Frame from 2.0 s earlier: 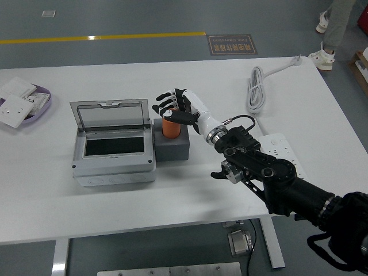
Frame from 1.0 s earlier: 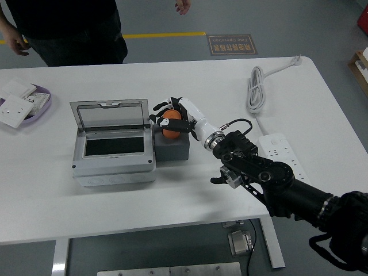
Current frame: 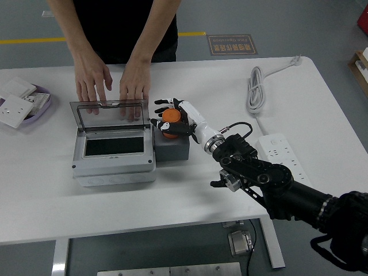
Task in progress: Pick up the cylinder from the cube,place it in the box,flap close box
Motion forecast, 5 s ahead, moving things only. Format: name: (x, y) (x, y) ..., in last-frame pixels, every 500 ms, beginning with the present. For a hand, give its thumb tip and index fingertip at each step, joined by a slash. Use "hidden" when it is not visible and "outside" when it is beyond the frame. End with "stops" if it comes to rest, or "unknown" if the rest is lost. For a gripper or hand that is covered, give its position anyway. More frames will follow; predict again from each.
orange cylinder: (171, 124) (171, 124) (169, 125) (159, 114) (151, 105) (178, 104) (192, 84) (148, 98) (123, 128) (133, 137) (134, 131)
transparent box lid: (111, 114) (111, 114) (110, 114) (107, 114) (105, 114) (110, 121) (110, 119) (110, 117) (110, 116) stops
black and white robot hand: (151, 120)/(155, 102) (151, 121)/(152, 109) (154, 122)/(151, 114) (145, 108)/(139, 101) (136, 101)/(129, 92) (159, 93)/(154, 88) (174, 75)/(170, 65) (127, 92)/(118, 86) (101, 135)/(93, 131) (110, 143)/(103, 140) (113, 138)/(106, 136)
human hand on the left: (110, 90)/(104, 106) (108, 99)/(108, 115) (106, 96)/(105, 110) (104, 93)/(103, 106) (103, 92)/(103, 106) (104, 90)/(105, 101) (103, 107)/(110, 116) (107, 106)/(113, 113) (103, 99)/(98, 117) (104, 97)/(104, 116) (105, 95)/(102, 110)
human hand on the right: (121, 102)/(123, 118) (120, 99)/(125, 121) (118, 94)/(125, 121) stops

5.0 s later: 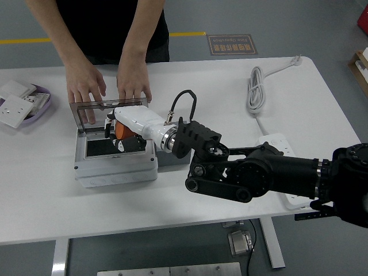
orange cylinder: (134, 131) (139, 131) (141, 134) (141, 138) (125, 145) hidden hidden hidden hidden hidden hidden
transparent box lid: (110, 114) (110, 114) (110, 114) (110, 114) (110, 114) (110, 114) (110, 114) (110, 113) (111, 122) (114, 142) (114, 143)
black and white robot hand: (113, 138)/(106, 136) (117, 136)/(111, 136) (121, 141)/(115, 138) (118, 144)/(112, 135) (103, 154)/(102, 130) (74, 147)/(78, 117) (86, 115)/(93, 87) (96, 116)/(103, 90) (93, 133)/(98, 106) (90, 153)/(92, 125) (129, 122)/(133, 99)
human hand on the left: (105, 95)/(102, 110) (102, 94)/(102, 107) (103, 95)/(102, 107) (103, 96)/(102, 108) (103, 96)/(102, 108) (100, 97)/(96, 108) (89, 101)/(76, 112) (90, 102)/(77, 123) (89, 105)/(76, 128) (70, 94)/(65, 114) (24, 37)/(28, 52)
human hand on the right: (119, 93)/(124, 116) (118, 92)/(124, 116) (118, 92)/(124, 116) (118, 92)/(124, 116) (118, 92)/(124, 116) (120, 93)/(127, 115) (127, 97)/(142, 110) (130, 96)/(148, 119) (132, 100)/(152, 123) (126, 95)/(140, 109) (84, 55)/(87, 64)

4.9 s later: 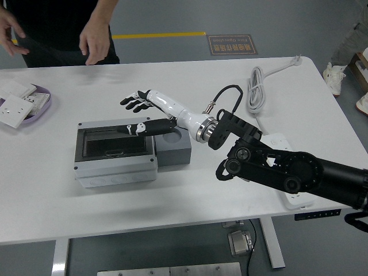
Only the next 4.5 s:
black and white robot hand: (117, 129)/(121, 103) (176, 97)/(180, 83) (211, 84)/(214, 77) (208, 96)/(209, 90) (208, 100)/(209, 94) (219, 93)/(221, 87) (222, 91)/(223, 86) (224, 92)/(225, 87) (219, 88)/(219, 84) (219, 83)/(217, 81)

